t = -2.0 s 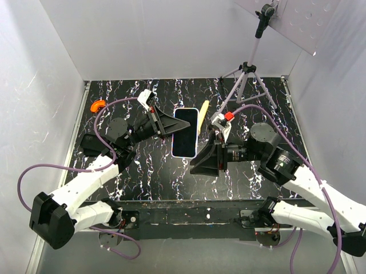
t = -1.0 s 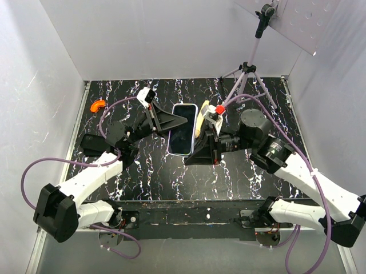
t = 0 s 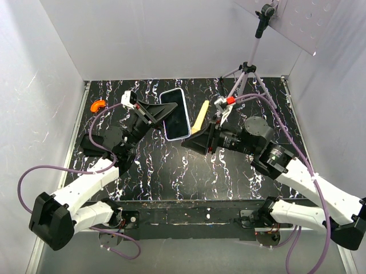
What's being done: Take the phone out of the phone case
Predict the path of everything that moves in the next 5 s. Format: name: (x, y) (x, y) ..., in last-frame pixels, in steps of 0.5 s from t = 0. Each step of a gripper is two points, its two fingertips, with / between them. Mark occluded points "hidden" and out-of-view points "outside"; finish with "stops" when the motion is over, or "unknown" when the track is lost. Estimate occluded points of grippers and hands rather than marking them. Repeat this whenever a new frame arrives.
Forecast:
black smartphone: (175, 114) (167, 109) (164, 107) (163, 107) (162, 110) (162, 115) (170, 118) (173, 119) (173, 121) (169, 120) (164, 117)
lavender phone case: (175, 114) (167, 109) (164, 107) (163, 107) (162, 110) (162, 115) (170, 118) (173, 119) (173, 121) (169, 120) (164, 117)
robot's left gripper: (178, 104)/(177, 103) (165, 96)/(164, 95) (164, 96)/(163, 96) (163, 96)/(162, 95) (163, 100)/(161, 98) (165, 104)/(163, 103) (171, 108)/(170, 107) (177, 109)/(176, 108) (178, 109)/(177, 109) (176, 110)/(175, 110) (171, 108)/(168, 107)
robot's right gripper: (181, 143)/(184, 139) (167, 151)/(171, 141) (158, 132)/(162, 125) (156, 131)/(157, 129) (156, 133)/(157, 131) (172, 125)/(173, 124) (188, 156)/(193, 144) (178, 150)/(181, 144) (174, 148)/(175, 145) (171, 147)/(172, 145) (164, 146)/(165, 140)

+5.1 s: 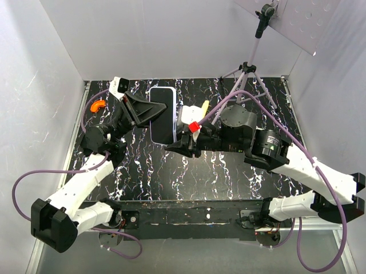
black smartphone: (163, 116) (164, 111) (167, 113) (170, 116) (169, 117) (169, 117) (167, 114) (169, 111) (174, 109) (177, 106) (181, 102)
lavender phone case: (163, 116) (164, 111) (167, 113) (170, 116) (169, 117) (169, 117) (167, 114) (169, 112) (174, 110) (177, 107) (180, 103)
robot's left gripper: (171, 107)/(168, 106) (173, 102)/(170, 101) (178, 102)/(177, 100) (176, 107)/(175, 106) (175, 108)/(174, 107) (174, 107)/(174, 106) (173, 105)/(173, 104) (178, 117)/(178, 114) (173, 131)/(175, 134) (174, 126)/(176, 128) (174, 122)/(175, 122)
robot's right gripper: (164, 145)/(165, 139) (167, 135)/(168, 129) (176, 135)/(181, 129) (187, 161)/(191, 157) (183, 141)/(185, 140) (178, 136)/(180, 137) (173, 133)/(175, 134) (171, 123)/(171, 123) (178, 123)/(178, 123) (180, 121)/(180, 121) (180, 117)/(180, 117)

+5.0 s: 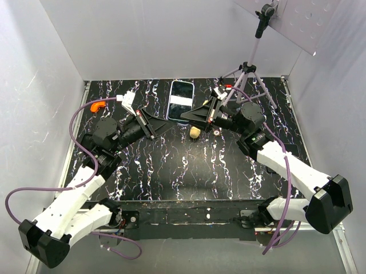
black smartphone: (181, 102) (180, 104) (194, 121) (204, 129) (207, 131) (208, 131) (207, 130) (201, 131) (218, 126) (253, 133) (270, 136)
lavender phone case: (180, 103) (180, 106) (116, 113) (102, 119) (94, 131) (94, 135) (97, 139) stops
robot's left gripper: (175, 121)/(175, 121) (177, 112)/(177, 112) (114, 116)/(114, 114) (102, 121)/(102, 119) (94, 137)/(94, 136) (93, 138)/(93, 136) (98, 143)/(98, 140) (97, 150)/(97, 132) (96, 142)/(99, 122) (165, 148)/(181, 146) (167, 157)/(182, 157)
robot's right gripper: (180, 117)/(180, 117) (180, 120)/(180, 120) (194, 140)/(194, 140) (205, 148)/(205, 148) (207, 149)/(207, 149) (207, 148)/(207, 148) (206, 147)/(206, 147) (201, 147)/(201, 147) (206, 140)/(206, 140) (250, 134)/(250, 134) (266, 131)/(266, 131)

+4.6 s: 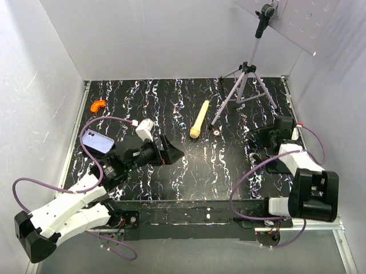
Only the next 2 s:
black smartphone: (264, 136) (272, 136) (277, 136) stops
robot's left gripper: (167, 153)/(183, 152) (166, 158)/(182, 158) (167, 157)/(183, 157) (166, 158)/(182, 158) (156, 147)/(174, 147)
robot's right gripper: (256, 132)/(256, 132) (269, 132)/(269, 132) (267, 132)/(267, 135) (268, 129)/(267, 142) (252, 130)/(263, 140)

